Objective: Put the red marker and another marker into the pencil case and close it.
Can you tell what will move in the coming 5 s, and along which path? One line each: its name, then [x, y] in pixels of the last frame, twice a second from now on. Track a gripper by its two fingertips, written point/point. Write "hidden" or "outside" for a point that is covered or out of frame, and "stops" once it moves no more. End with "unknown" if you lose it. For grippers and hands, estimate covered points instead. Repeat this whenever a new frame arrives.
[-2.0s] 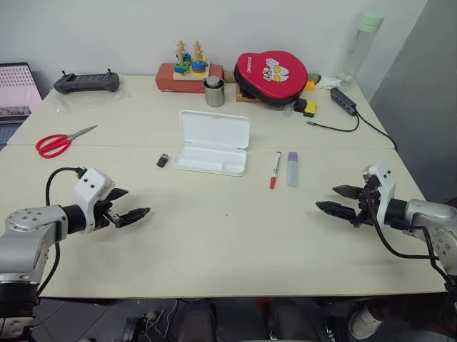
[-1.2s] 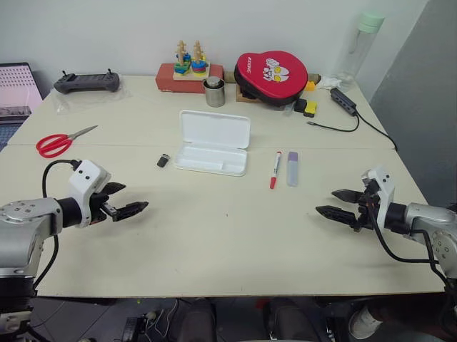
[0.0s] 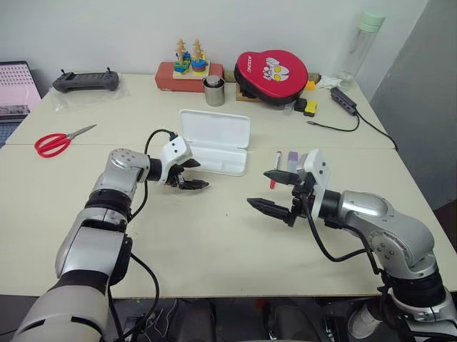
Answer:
white pencil case: [213, 143] [210, 144] [208, 147] [210, 143] [209, 143] [196, 143] [216, 175] [208, 179] stops
red and white marker: [276, 170] [276, 170] [276, 170] [276, 170] [276, 170] [276, 170] [276, 170] [276, 170] [276, 170] [273, 166] [259, 147]
left gripper: [201, 165]/[209, 184] [205, 168]/[209, 175] [206, 169]/[208, 173] [204, 165]/[208, 173] [201, 165]/[206, 175] [204, 170]/[205, 172] [208, 203]/[209, 207] [203, 203]/[205, 210] [218, 179]/[224, 201] [236, 156]/[254, 182] [214, 152]/[233, 177]
right gripper: [263, 173]/[246, 199] [264, 170]/[246, 196] [264, 169]/[246, 195] [264, 168]/[246, 194] [263, 167]/[244, 194] [265, 166]/[247, 191] [276, 165]/[258, 190] [281, 164]/[262, 186] [285, 159]/[260, 169] [281, 171]/[258, 175] [266, 152]/[252, 156]

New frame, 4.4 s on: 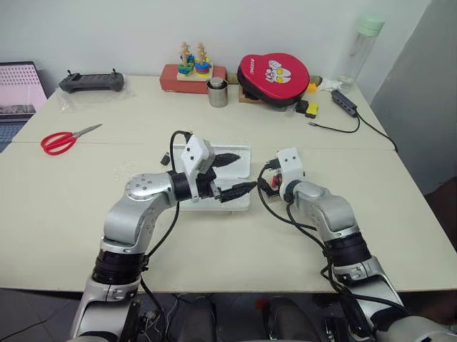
red and white marker: [276, 170] [262, 151] [248, 131] [228, 145] [215, 186] [221, 185] [218, 186] [217, 186] [212, 188] [213, 188] [216, 187]
translucent marker with purple cap: hidden hidden hidden [288, 168] hidden [296, 169] [293, 169] [291, 168] [270, 130] [213, 156] [185, 197]
left gripper: [241, 157]/[258, 183] [218, 153]/[237, 178] [196, 149]/[217, 173] [171, 159]/[193, 182] [159, 176]/[180, 200] [186, 163]/[207, 187] [230, 151]/[249, 175] [250, 142]/[270, 167] [210, 146]/[232, 170] [152, 172]/[177, 191] [135, 181]/[161, 197]
right gripper: [284, 175]/[259, 179] [269, 156]/[253, 160] [255, 137]/[247, 142] [236, 147]/[233, 153] [222, 175]/[219, 186] [233, 148]/[223, 171] [284, 166]/[263, 173] [299, 175]/[283, 177] [280, 139]/[269, 145] [225, 156]/[218, 167] [196, 176]/[191, 192]

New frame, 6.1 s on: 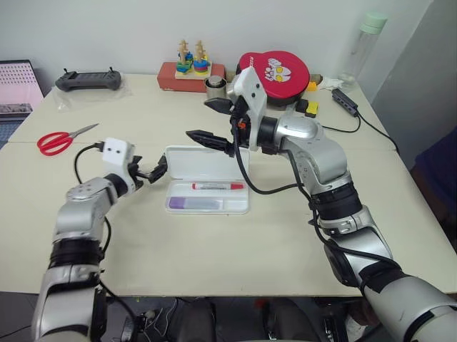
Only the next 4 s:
white pencil case: [207, 180] [212, 180] [212, 180] [218, 180] [211, 180] [212, 179] [209, 179] [208, 183] [208, 189]
small black sharpener: [163, 160] [160, 160] [160, 160] [176, 86] [233, 194] [232, 204] [229, 207] stops
left gripper: [141, 157]/[165, 155] [154, 160]/[174, 166] [158, 160]/[165, 162] [174, 83]/[182, 89] [235, 191]/[236, 197] [237, 197]/[236, 207] [233, 161]/[240, 187] [197, 149]/[215, 172] [156, 153]/[181, 170]
right gripper: [204, 103]/[186, 133] [219, 100]/[199, 129] [224, 99]/[202, 128] [243, 116]/[229, 148] [276, 141]/[261, 171] [273, 151]/[259, 182] [267, 141]/[252, 170] [249, 142]/[239, 158] [225, 164]/[224, 166]

